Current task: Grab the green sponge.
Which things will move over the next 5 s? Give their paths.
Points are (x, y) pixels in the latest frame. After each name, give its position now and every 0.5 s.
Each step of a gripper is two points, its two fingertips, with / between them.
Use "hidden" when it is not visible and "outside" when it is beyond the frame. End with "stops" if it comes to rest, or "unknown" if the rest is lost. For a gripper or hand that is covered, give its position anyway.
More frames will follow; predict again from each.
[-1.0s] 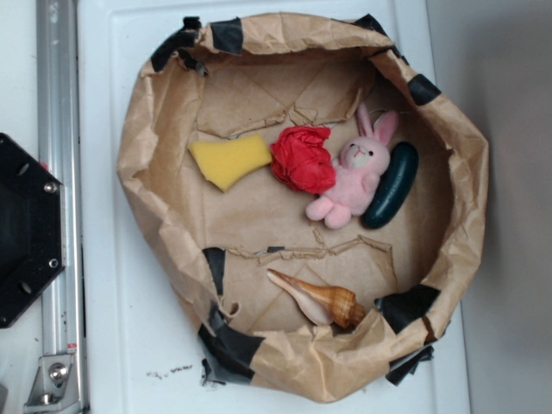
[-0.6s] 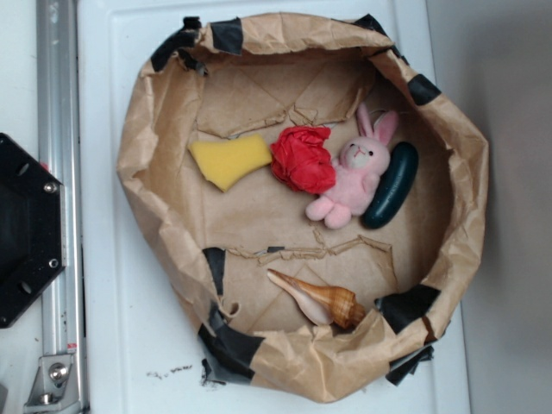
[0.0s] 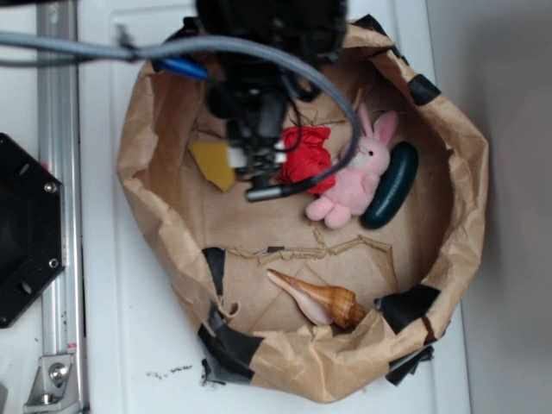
red crumpled paper: (303, 160) (303, 160) (303, 160) (303, 160) (308, 160) (315, 160) (303, 152) (295, 148) stops
black robot gripper: (261, 167)/(274, 79) (269, 166)/(281, 79) (261, 174)/(276, 89) (236, 210)/(250, 126) (247, 204)/(258, 126) (267, 186)/(274, 117) (230, 206)/(235, 128) (206, 214)/(201, 137) (212, 211)/(203, 139) (231, 207)/(220, 140) (239, 185)/(233, 141)

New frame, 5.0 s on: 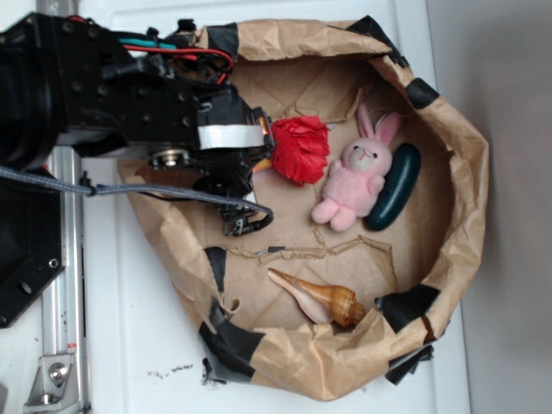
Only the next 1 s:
red crumpled paper: (299, 149) (291, 138) hidden
black robot gripper: (239, 185)/(233, 141) (234, 190)/(231, 149) (289, 246)/(298, 194)

